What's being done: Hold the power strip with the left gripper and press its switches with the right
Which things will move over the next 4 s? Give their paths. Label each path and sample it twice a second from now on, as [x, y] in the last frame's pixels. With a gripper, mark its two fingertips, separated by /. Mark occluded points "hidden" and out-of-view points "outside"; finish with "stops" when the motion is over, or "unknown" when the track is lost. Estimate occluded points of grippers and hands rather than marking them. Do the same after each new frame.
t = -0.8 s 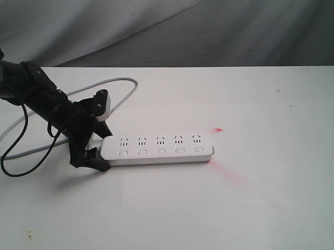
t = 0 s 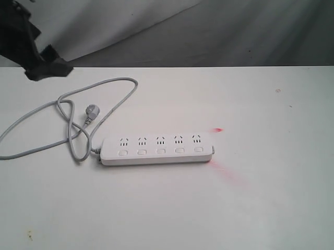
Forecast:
robot's left gripper: [37, 33]/[69, 69] [15, 23]/[16, 23] [30, 25]/[31, 25] outside outside outside outside stops

